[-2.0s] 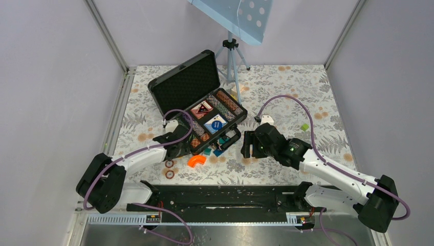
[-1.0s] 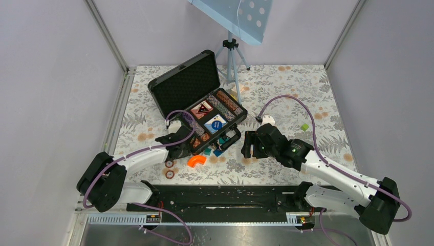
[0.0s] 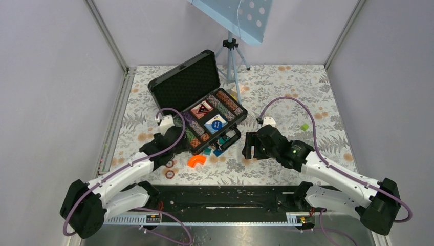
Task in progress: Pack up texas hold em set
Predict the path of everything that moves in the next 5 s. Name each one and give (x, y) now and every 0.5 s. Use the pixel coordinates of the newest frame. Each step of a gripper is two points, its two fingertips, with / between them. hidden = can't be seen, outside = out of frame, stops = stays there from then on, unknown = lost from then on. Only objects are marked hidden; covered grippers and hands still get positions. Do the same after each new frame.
robot's left gripper: (170, 147)/(186, 142) (167, 146)/(186, 140) (170, 147)/(181, 143) (167, 152)/(178, 146) (166, 150)/(179, 142) (163, 151)/(175, 142) (164, 149)/(174, 143) (164, 149)/(174, 143) (165, 149)/(173, 144) stops

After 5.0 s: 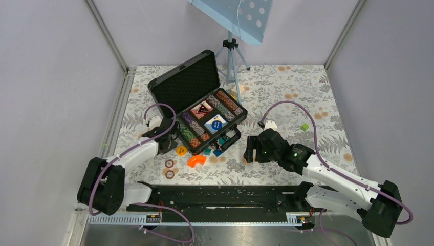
yellow big blind button: (181, 150) (181, 150) (181, 150) (181, 150) (181, 150) (182, 152) (182, 155) (181, 156) (179, 158) stops
robot's left gripper: (167, 147)/(170, 146) (164, 148)/(172, 143) (163, 146)/(173, 140) (168, 145)/(178, 139) (169, 148)/(180, 143) (169, 150)/(180, 145) (171, 152)/(183, 148) (173, 154)/(185, 151) (173, 158)/(184, 155) stops

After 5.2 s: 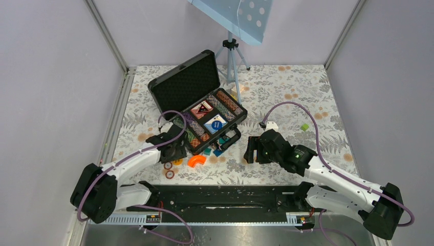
robot's left gripper: (169, 158)/(182, 155) (161, 144)/(174, 139) (149, 142)/(158, 133) (153, 132)/(162, 124) (153, 134)/(164, 126) (154, 135)/(165, 126) (158, 132)/(169, 123) (158, 132)/(168, 126) stops

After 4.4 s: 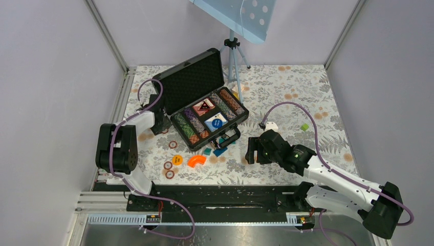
robot's left gripper: (161, 132)/(168, 127) (162, 132)/(167, 128) (161, 136)/(167, 132) (160, 134)/(169, 128) (151, 127)/(163, 120) (134, 136)/(150, 128) (129, 138)/(145, 129) stops
robot's right gripper: (246, 157)/(261, 155) (246, 157)/(261, 155) (246, 157)/(261, 155) (246, 157)/(261, 155) (232, 150)/(248, 146) (173, 156)/(188, 147) (167, 168)/(178, 158) (173, 165)/(182, 156) (174, 164)/(183, 155) stops

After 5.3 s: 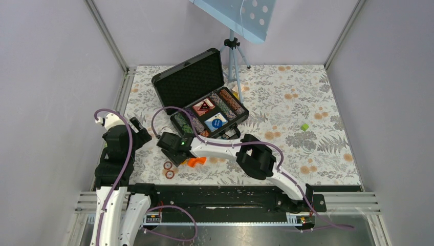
robot's right gripper: (178, 161)/(185, 154) (179, 161)/(185, 154) (177, 158)/(185, 151) (192, 134)/(200, 130) (206, 123)/(214, 119) (211, 123)/(219, 119) (210, 122)/(221, 116) (210, 122)/(222, 117) (176, 158)/(188, 149) (170, 171)/(183, 163) (163, 172)/(176, 164)

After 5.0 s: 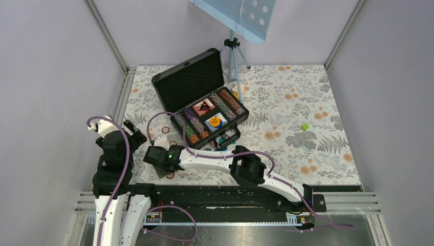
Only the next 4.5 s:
robot's right gripper: (164, 172)/(177, 165) (166, 175)/(177, 168) (166, 176)/(175, 170) (177, 170)/(186, 164) (179, 168)/(189, 162) (170, 172)/(182, 163) (170, 174)/(180, 166) (173, 172)/(182, 166) (175, 171)/(182, 166) (175, 170)/(182, 165)

